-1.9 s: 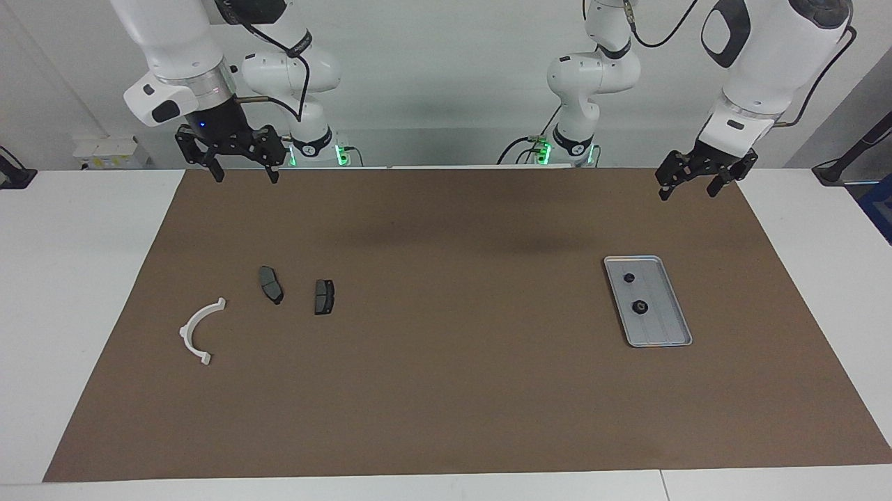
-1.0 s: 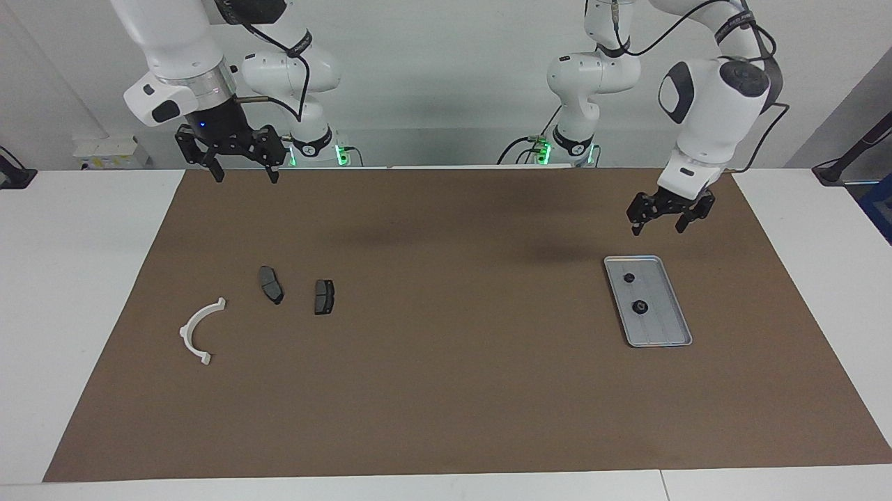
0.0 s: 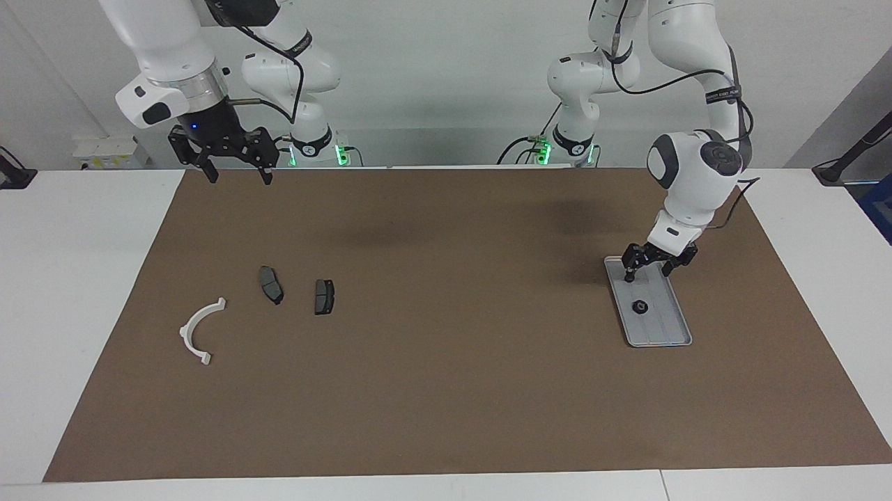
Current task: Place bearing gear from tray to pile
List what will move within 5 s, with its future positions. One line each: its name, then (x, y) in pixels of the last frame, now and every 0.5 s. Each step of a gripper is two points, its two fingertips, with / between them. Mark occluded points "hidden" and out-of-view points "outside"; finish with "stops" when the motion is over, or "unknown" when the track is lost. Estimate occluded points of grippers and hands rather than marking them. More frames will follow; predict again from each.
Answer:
small black bearing gear: (629, 277) (629, 277) (629, 277) (629, 277) (629, 277) (632, 277) (574, 272) (497, 283) (479, 295) stops
robot's left gripper: (632, 277)/(665, 274) (624, 277)/(656, 275) (621, 277)/(652, 275) (619, 277)/(650, 275) (620, 279)/(648, 277) (626, 281)/(637, 280) (599, 272)/(608, 269) (482, 287)/(490, 284) (477, 300)/(485, 297) (482, 303)/(515, 289) (646, 306)/(684, 298)
robot's right gripper: (216, 179)/(267, 181) (229, 216)/(277, 216) (255, 266)/(300, 267) (271, 292)/(314, 292) (273, 292)/(315, 292) (272, 292)/(315, 292) (272, 292)/(314, 292) (271, 292)/(314, 293) (271, 292)/(314, 293) (273, 291)/(316, 293) (340, 275)/(381, 279)

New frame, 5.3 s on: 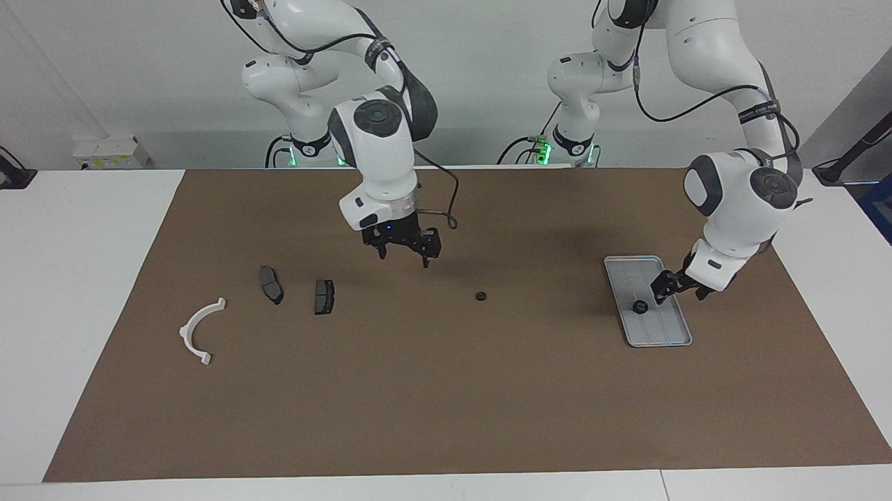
small black bearing gear: (481, 295) (481, 295) (481, 295) (481, 295) (481, 295) (482, 296) (481, 300) (393, 298) (288, 310) (247, 358) (255, 376)
larger black bearing gear: (640, 306) (640, 306) (640, 306) (638, 307) (643, 305) (670, 293) (670, 293) (643, 292) (573, 283) (466, 261) (457, 268)
robot's left gripper: (661, 302)/(699, 297) (630, 305)/(666, 303) (625, 304)/(660, 302) (630, 308)/(655, 306) (635, 313)/(648, 311) (672, 291)/(686, 289) (668, 295)/(682, 292) (664, 295)/(678, 293) (559, 290)/(572, 286) (458, 260)/(472, 256) (452, 274)/(465, 270)
robot's right gripper: (384, 258)/(424, 266) (438, 263)/(475, 276) (463, 290)/(498, 304) (468, 292)/(503, 306) (468, 293)/(499, 306) (475, 295)/(495, 304) (480, 299)/(489, 303) (404, 297)/(414, 301) (267, 314)/(280, 312) (247, 366)/(259, 364) (250, 377)/(262, 375)

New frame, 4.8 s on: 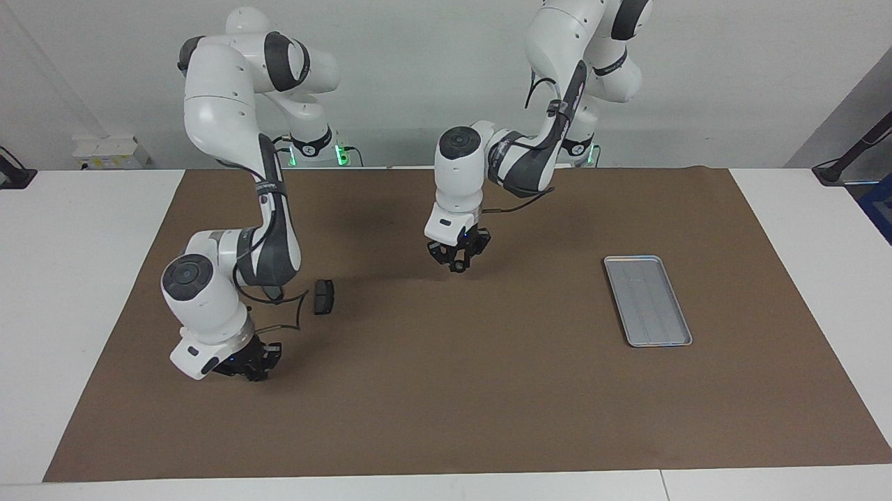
robot's left gripper: (452, 271)/(465, 267) (452, 276)/(464, 273) (450, 278)/(463, 275) (450, 279)/(462, 276) (448, 281)/(475, 274) (531, 250)/(574, 242) (716, 225)/(762, 219) (694, 181)/(742, 176) (671, 195)/(718, 190) (655, 200)/(702, 198) (654, 202)/(699, 199)
robot's right gripper: (252, 378)/(263, 376) (240, 378)/(268, 373) (241, 357)/(287, 348) (264, 318)/(311, 313) (272, 314)/(318, 310) (326, 298)/(370, 304) (447, 269)/(482, 285) (448, 282)/(480, 299) (447, 276)/(478, 294) (446, 273)/(476, 291) (446, 265)/(475, 282)

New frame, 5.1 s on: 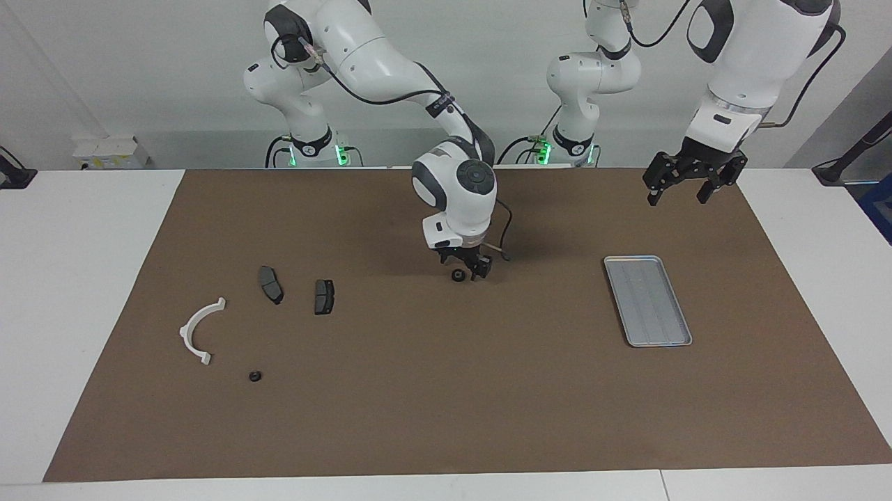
larger black bearing gear: (457, 274) (457, 274) (457, 274) (431, 273) (388, 272) (300, 321) (294, 358) (297, 365) stops
robot's right gripper: (445, 263)/(473, 279) (445, 267)/(474, 280) (446, 268)/(471, 280) (451, 272)/(462, 278) (399, 266)/(413, 270) (280, 322)/(297, 321) (289, 362)/(305, 360) (287, 364)/(306, 363) (259, 359)/(303, 357) (229, 328)/(275, 328) (199, 176)/(252, 176)

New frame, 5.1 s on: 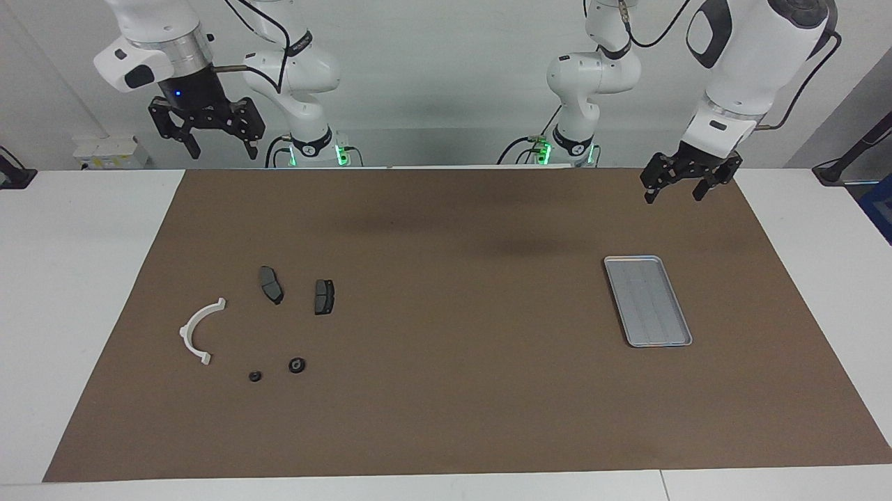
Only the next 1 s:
robot's right gripper: (198, 157)/(252, 157) (212, 177)/(262, 178) (212, 179)/(263, 179)

